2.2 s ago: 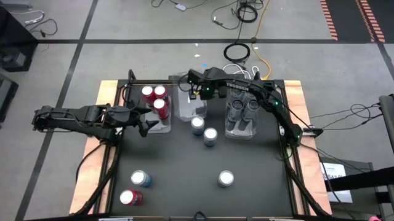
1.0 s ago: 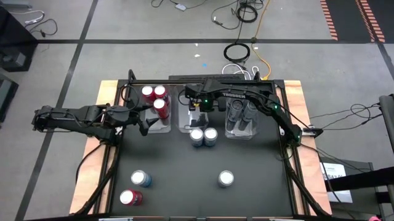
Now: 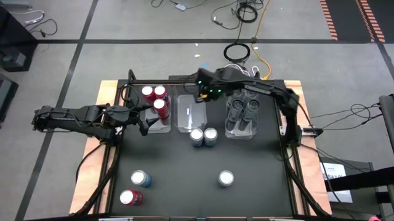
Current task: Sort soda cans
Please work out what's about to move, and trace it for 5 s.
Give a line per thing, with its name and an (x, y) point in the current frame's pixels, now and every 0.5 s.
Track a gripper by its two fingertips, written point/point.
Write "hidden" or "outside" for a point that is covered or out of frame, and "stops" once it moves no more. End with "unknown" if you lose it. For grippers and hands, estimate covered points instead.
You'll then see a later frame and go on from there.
clear plastic bin: (241, 114) (241, 114) (241, 114) (241, 114) (241, 114) (241, 114) (241, 114) (237, 113) (233, 113) (230, 112) (229, 112)
gray can with black top: (235, 97) (235, 97) (235, 97) (235, 97) (235, 97) (235, 97) (235, 97) (230, 97) (225, 96) (223, 96) (221, 96)
gray can with black top: (249, 99) (249, 99) (249, 99) (249, 99) (249, 99) (249, 99) (248, 99) (244, 99) (240, 99) (238, 99) (236, 98)
gray can with black top: (235, 110) (235, 110) (235, 110) (235, 110) (235, 110) (235, 110) (235, 110) (230, 110) (225, 109) (223, 109) (222, 109)
gray can with black top: (251, 110) (251, 110) (251, 110) (251, 110) (251, 110) (251, 110) (251, 110) (246, 110) (241, 109) (238, 109) (237, 109)
robot's left gripper: (152, 107)/(159, 119) (152, 107)/(159, 119) (152, 107)/(159, 119) (155, 105)/(161, 116) (155, 103)/(162, 114) stops
robot's right gripper: (206, 99)/(210, 98) (230, 108)/(233, 107) (259, 131)/(261, 131) (271, 120)/(271, 120) (271, 116)/(271, 116) (275, 116)/(275, 116) (274, 116)/(274, 116) (269, 115)/(269, 115) (260, 112)/(260, 112) (256, 110)/(256, 110) (255, 109)/(255, 109)

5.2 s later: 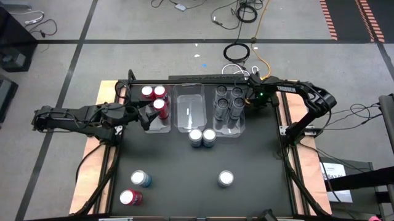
robot's left gripper: (154, 101)/(161, 112) (154, 101)/(161, 112) (154, 102)/(161, 112) (156, 102)/(164, 113) (161, 98)/(167, 111) (166, 103)/(172, 116) (190, 116)/(198, 131) (208, 131)/(217, 146) (216, 132)/(224, 148) (216, 131)/(225, 146) (208, 133)/(213, 150)
robot's right gripper: (255, 109)/(255, 109) (249, 107)/(249, 107) (257, 112)/(257, 112) (265, 117)/(265, 117) (243, 131)/(243, 131) (238, 154)/(238, 154) (251, 167)/(251, 167) (256, 176)/(256, 176) (253, 179)/(253, 179) stops

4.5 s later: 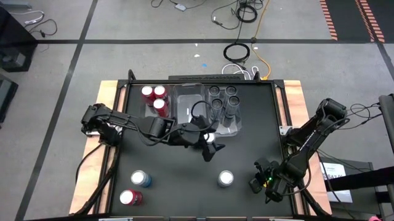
robot's left gripper: (216, 131)/(225, 146) (208, 133)/(213, 150) (187, 144)/(190, 162) (176, 149)/(179, 164) (170, 149)/(172, 165) (169, 146)/(171, 163) (167, 146)/(169, 163) (162, 143)/(162, 160) (155, 139)/(154, 156) (151, 136)/(148, 154) (149, 135)/(146, 153)
robot's right gripper: (253, 179)/(253, 179) (252, 181)/(252, 181) (243, 165)/(243, 165) (227, 158)/(228, 149) (222, 160)/(224, 143) (216, 164)/(220, 146) (219, 173)/(221, 153) (219, 178)/(224, 160) (219, 180)/(225, 163) (224, 187)/(231, 171) (224, 185)/(229, 174)

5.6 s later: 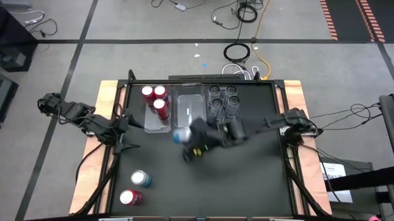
blue and silver can: (184, 136) (183, 107) (188, 91) (193, 96) (195, 96) stops
robot's left gripper: (145, 129)/(141, 147) (139, 121)/(135, 139) (138, 114)/(139, 130) (137, 113)/(139, 128) (137, 111)/(140, 125) (138, 111)/(140, 125) (137, 110)/(140, 125) (138, 110)/(140, 126) (138, 114)/(139, 130) (139, 116)/(139, 132) (140, 117)/(140, 133)
robot's right gripper: (185, 143)/(194, 134) (180, 104)/(189, 97) (186, 94)/(194, 86) (191, 95)/(198, 87) (195, 99)/(201, 89) (194, 98)/(199, 87) (197, 91)/(205, 81) (203, 116)/(212, 105) (208, 141)/(218, 130) (205, 142)/(214, 132) (205, 142)/(213, 132)

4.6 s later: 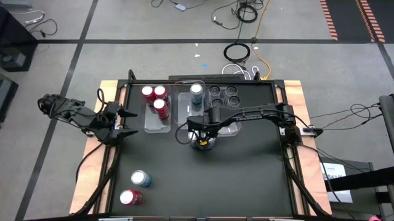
blue and silver can: (208, 141) (211, 141) (214, 142) (216, 156) (218, 169) (218, 173) (219, 172) (222, 167) (225, 163) hidden hidden
robot's left gripper: (139, 116)/(139, 132) (140, 117)/(140, 133) (140, 117)/(140, 133) (140, 117)/(140, 133) (140, 117)/(140, 133) (140, 117)/(140, 133) (148, 122)/(150, 139) (194, 128)/(193, 147) (239, 147)/(235, 165) (233, 153)/(231, 169) (223, 158)/(221, 174)
robot's right gripper: (204, 142)/(212, 131) (206, 141)/(214, 133) (207, 143)/(215, 135) (207, 144)/(214, 136) (207, 141)/(214, 133) (208, 142)/(217, 134) (222, 170)/(232, 164) (251, 192)/(261, 186) (266, 199)/(276, 193) (268, 201)/(278, 194) (269, 201)/(278, 194)

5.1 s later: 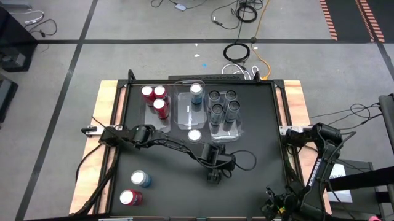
blue and silver can: hidden hidden hidden hidden hidden hidden hidden hidden (196, 130) (184, 115) (169, 109)
robot's left gripper: (223, 158)/(220, 174) (222, 158)/(217, 173) (224, 153)/(220, 168) (224, 154)/(220, 170) (223, 155)/(220, 168) (225, 157)/(227, 171) (230, 152)/(234, 166) (218, 139)/(224, 153) (196, 121)/(204, 132) (188, 107)/(201, 117) (153, 97)/(168, 102)

